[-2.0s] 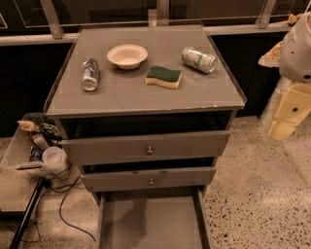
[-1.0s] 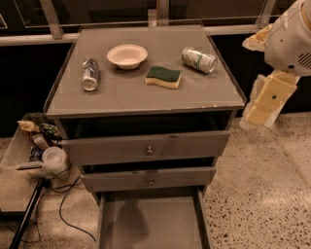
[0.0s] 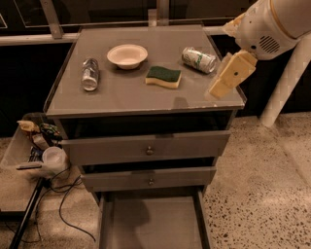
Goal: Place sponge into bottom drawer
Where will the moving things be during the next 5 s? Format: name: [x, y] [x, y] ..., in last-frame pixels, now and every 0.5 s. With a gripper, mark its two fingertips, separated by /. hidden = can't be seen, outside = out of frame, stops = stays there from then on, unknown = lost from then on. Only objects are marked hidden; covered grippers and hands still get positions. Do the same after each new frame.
robot gripper: [209, 97]/[224, 29] [193, 96]/[209, 34] [182, 95]/[198, 37] [176, 92]/[191, 36] [172, 87]/[188, 33] [167, 86]/[181, 37] [165, 88]/[179, 43] [164, 90]/[177, 48] [163, 92]/[176, 52] [162, 95]/[174, 56] [160, 100]/[173, 62]

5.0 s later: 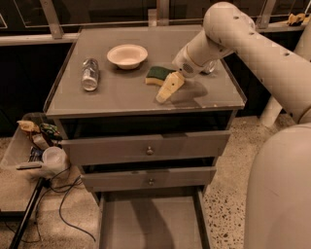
green and yellow sponge: [163, 77] [163, 78] [160, 81] [156, 84] [156, 84] [156, 85] [157, 86] [166, 79] [175, 89] [180, 107] [179, 120]
robot gripper: [160, 100]/[173, 62] [160, 99]/[172, 64] [160, 96]/[168, 71] [159, 94]/[164, 76] [159, 94]/[164, 77] [159, 94]/[164, 77] [160, 95]/[165, 78] [169, 89]/[174, 71] [178, 102]/[185, 81] [183, 121]/[191, 99] [181, 134]/[190, 112]

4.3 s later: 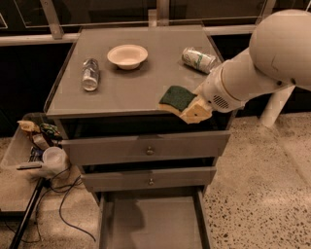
green and yellow sponge: [181, 102] [180, 115] [178, 128] [177, 144] [176, 164] [175, 165] [170, 169] [169, 179] [170, 189] [171, 199] [170, 203]
robot gripper: [183, 117]/[191, 94] [181, 130]/[191, 108] [179, 143]/[190, 121] [177, 159]/[188, 137] [176, 177]/[187, 156] [175, 178]/[185, 158] [171, 182]/[180, 162] [170, 191]/[179, 171] [171, 202]/[178, 182] [172, 212]/[179, 192] [170, 215]/[178, 196]

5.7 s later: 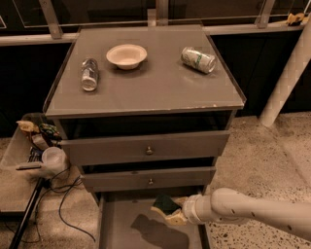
green and yellow sponge: [167, 207] [165, 211] [164, 214] [163, 217] [163, 220] [164, 220] [166, 218] [165, 219] [165, 221] [163, 226] [163, 229]
robot gripper: [167, 219]/[175, 201] [166, 222]/[174, 205] [166, 225]/[173, 209] [164, 228]/[172, 212] [164, 231]/[172, 214] [165, 231]/[173, 215] [166, 229]/[174, 213] [164, 230]/[173, 214] [165, 232]/[173, 216] [164, 237]/[172, 222] [164, 239]/[172, 224]

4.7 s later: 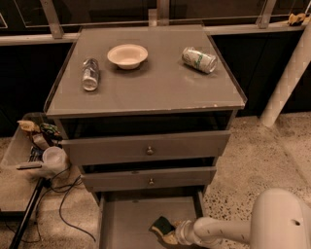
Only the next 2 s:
robot gripper: [164, 239]/[172, 223] [164, 240]/[172, 224] [164, 240]/[172, 225] [162, 244]/[173, 225] [160, 247]/[176, 222]

